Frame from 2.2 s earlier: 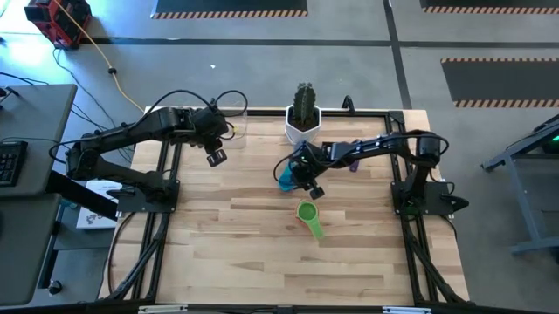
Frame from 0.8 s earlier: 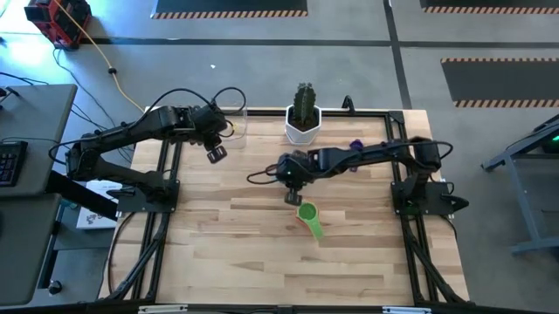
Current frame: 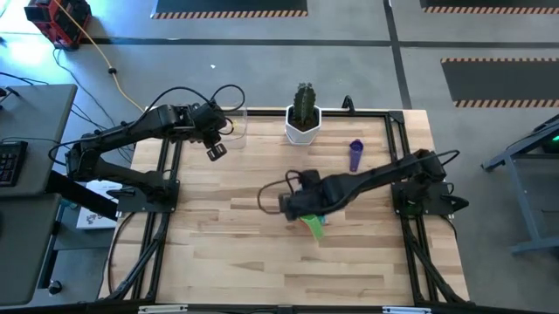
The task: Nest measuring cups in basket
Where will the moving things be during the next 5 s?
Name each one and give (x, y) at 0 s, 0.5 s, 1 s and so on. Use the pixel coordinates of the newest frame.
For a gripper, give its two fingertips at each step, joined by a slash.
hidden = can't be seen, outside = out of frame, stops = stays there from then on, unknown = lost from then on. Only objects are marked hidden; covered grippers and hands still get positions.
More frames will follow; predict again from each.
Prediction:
blue measuring cup: (313, 207) (315, 220) (313, 219) stops
robot's right gripper: (299, 197)/(299, 197) (305, 212)/(305, 212) (302, 212)/(302, 212) (299, 210)/(304, 210) (319, 205)/(324, 204) (326, 225)/(331, 224) (330, 223)/(335, 222) (337, 183)/(341, 182) (351, 164)/(356, 164) (347, 143)/(352, 143) (347, 148)/(353, 146)

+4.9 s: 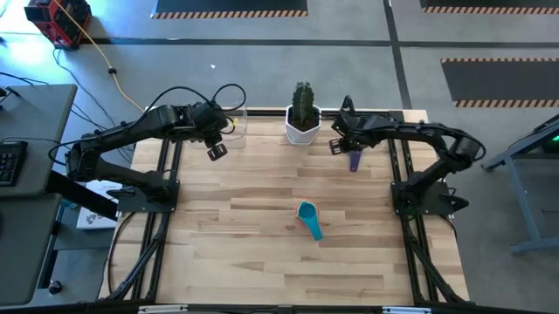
purple measuring cup: (355, 154) (355, 154) (359, 152) (359, 154) (355, 162) (341, 182) hidden hidden hidden hidden hidden
robot's left gripper: (217, 129)/(220, 134) (217, 129)/(220, 134) (217, 129)/(220, 134) (217, 129)/(220, 134) (217, 129)/(220, 134) (218, 129)/(220, 134) (220, 132)/(222, 137) (222, 135)/(224, 140) (217, 141)/(220, 146) stops
robot's right gripper: (346, 147)/(352, 146) (349, 149)/(355, 147) (354, 146)/(355, 146) (355, 148)/(355, 148) (351, 154)/(351, 154) (335, 172)/(335, 172) (318, 179)/(318, 179) (306, 196)/(306, 196) (292, 216)/(292, 216) (302, 216)/(302, 216) (301, 213)/(301, 213)

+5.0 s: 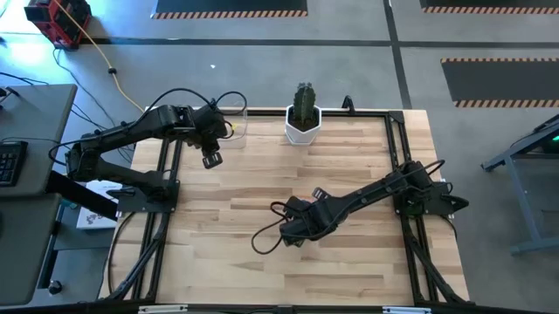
robot's right gripper: (301, 213)/(301, 213) (300, 214)/(300, 214) (300, 214)/(300, 214) (300, 216)/(300, 216) (300, 217)/(301, 216) (299, 217)/(302, 214) (286, 195)/(289, 193) (301, 174)/(305, 172) (327, 188)/(331, 186) (326, 205)/(330, 204) (319, 212)/(323, 212)

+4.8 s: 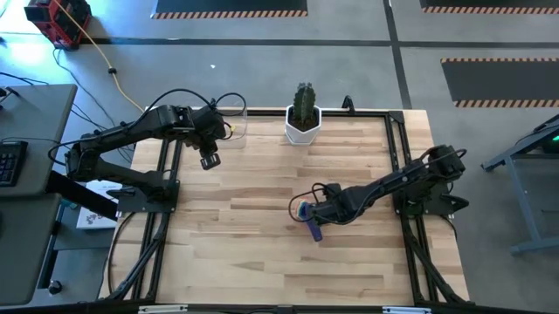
blue measuring cup: (308, 218) (293, 219) (277, 220) (261, 221) (245, 223) (235, 224) stops
purple measuring cup: (310, 222) (294, 222) (279, 222) (263, 223) (247, 224) (238, 225) stops
green measuring cup: (309, 217) (293, 218) (277, 220) (261, 221) (245, 222) (235, 223) (235, 223) (235, 223) hidden hidden hidden
orange measuring cup: (308, 217) (292, 218) (276, 219) (260, 221) (244, 222) (234, 223) stops
robot's left gripper: (214, 143)/(216, 148) (214, 143)/(216, 148) (212, 144)/(213, 149) (201, 149)/(202, 154) (198, 151)/(200, 156) (202, 165)/(202, 171) (203, 179)/(203, 186) (228, 180)/(229, 192) (243, 197)/(241, 209) (250, 212)/(249, 225) (257, 219)/(255, 231)
robot's right gripper: (322, 211)/(326, 211) (311, 211)/(314, 212) (285, 212)/(289, 212) (252, 212)/(255, 211) (260, 200)/(264, 199) (272, 181)/(276, 179) (287, 168)/(291, 165) (292, 161)/(295, 158) (306, 134)/(310, 131) (314, 123)/(318, 120) (313, 125)/(317, 122)

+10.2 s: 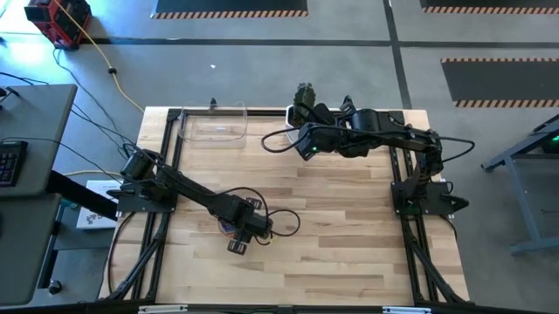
blue measuring cup: (233, 224) (231, 225) (231, 222) (231, 212) (232, 202) (232, 193) (233, 180) (229, 160) (220, 135) (215, 119) (216, 122)
purple measuring cup: (236, 225) (234, 226) (234, 222) (233, 212) (234, 202) (235, 193) (236, 180) (231, 159) (222, 134) (217, 118) (218, 121)
green measuring cup: (233, 224) (231, 225) (231, 223) (230, 213) (231, 203) (231, 194) (233, 181) (228, 161) (219, 137) (214, 121) (215, 124)
orange measuring cup: (232, 225) (231, 226) (230, 224) (229, 214) (230, 204) (231, 195) (232, 183) (227, 163) (219, 138) (214, 123) (215, 126)
robot's left gripper: (253, 227)/(250, 235) (250, 226)/(247, 234) (250, 223)/(247, 231) (249, 214)/(246, 221) (249, 204)/(247, 212) (249, 196)/(246, 203) (248, 184)/(246, 191) (243, 161)/(241, 168) (233, 133)/(232, 140) (228, 115)/(228, 122) (226, 121)/(226, 127)
robot's right gripper: (313, 125)/(317, 122) (313, 125)/(317, 122) (312, 127)/(317, 123) (312, 127)/(317, 123) (312, 127)/(317, 123) (312, 127)/(316, 123) (314, 123)/(317, 120) (315, 118)/(319, 115) (318, 111)/(322, 108) (321, 106)/(325, 103) (321, 105)/(325, 103)

